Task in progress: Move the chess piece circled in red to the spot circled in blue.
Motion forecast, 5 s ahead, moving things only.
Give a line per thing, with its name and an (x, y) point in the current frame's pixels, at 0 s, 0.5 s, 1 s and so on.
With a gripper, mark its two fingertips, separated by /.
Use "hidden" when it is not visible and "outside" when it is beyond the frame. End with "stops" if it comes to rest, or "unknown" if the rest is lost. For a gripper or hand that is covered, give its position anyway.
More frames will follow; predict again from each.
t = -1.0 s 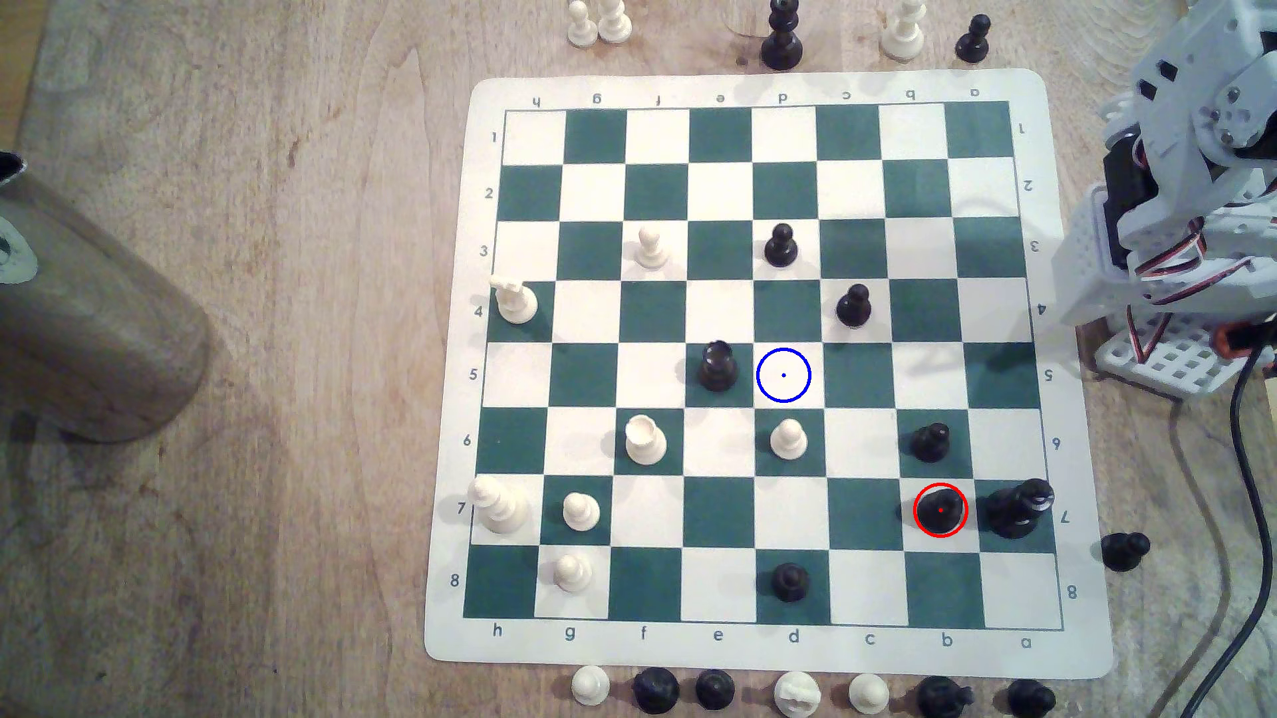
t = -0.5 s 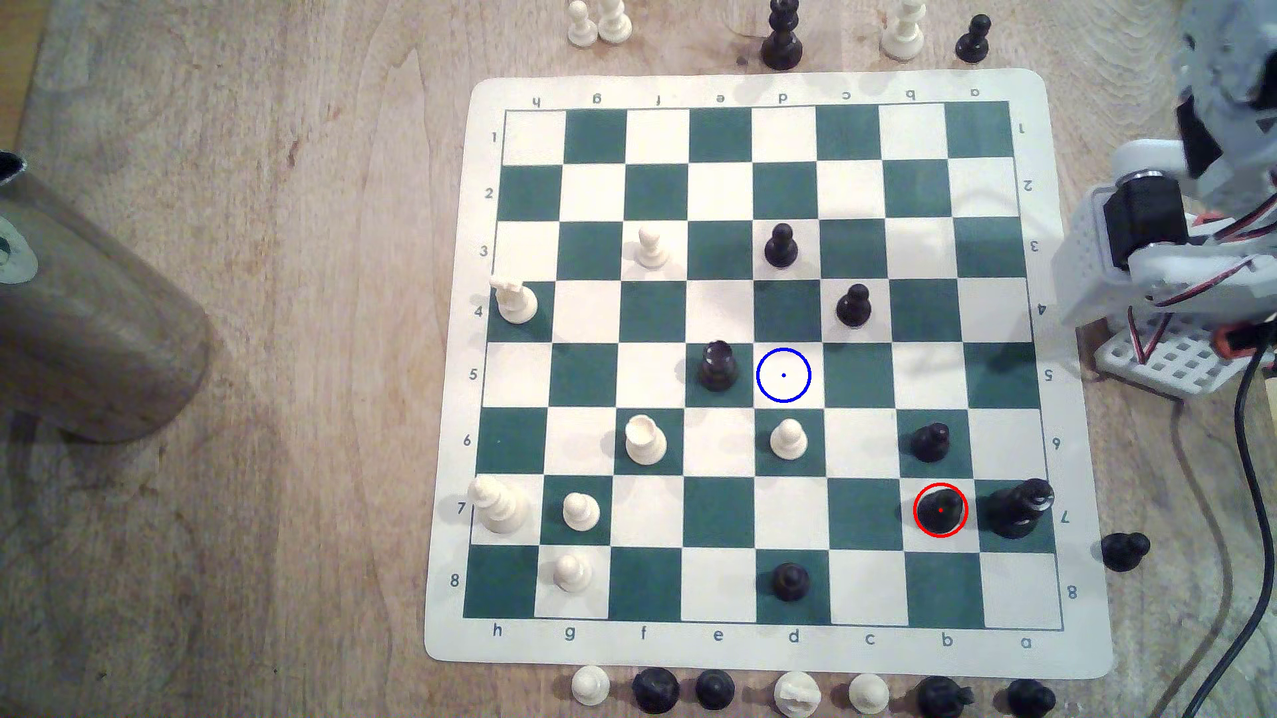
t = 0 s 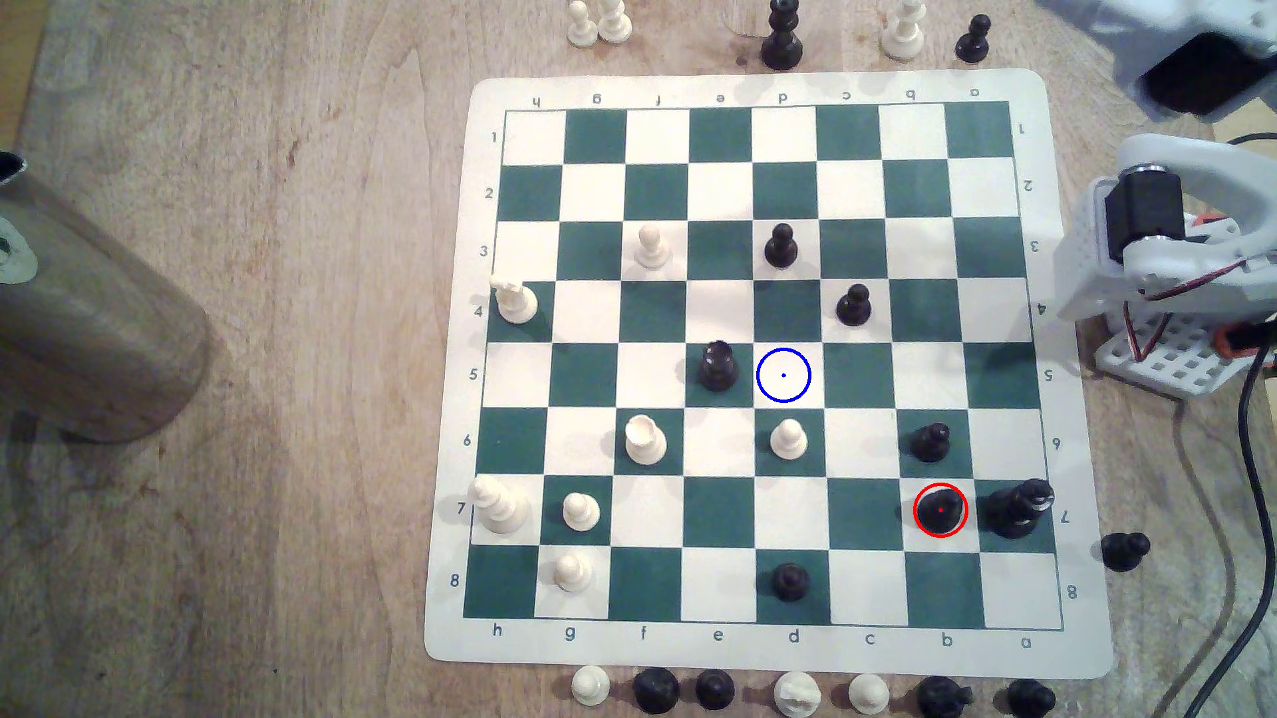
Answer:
black chess bishop: (940, 511) (940, 511) (940, 511) hidden hidden hidden hidden (886, 481) (826, 430) (789, 385) (781, 369)
gripper: outside (966, 315)/(948, 287) (986, 474)/(949, 444) (952, 510)/(914, 479) (956, 519)/(926, 496) (960, 522)/(939, 505) (964, 521)/(952, 512) (948, 506)/(936, 494) (845, 439)/(836, 426) (798, 396)/(792, 383) (807, 383)/(801, 370)

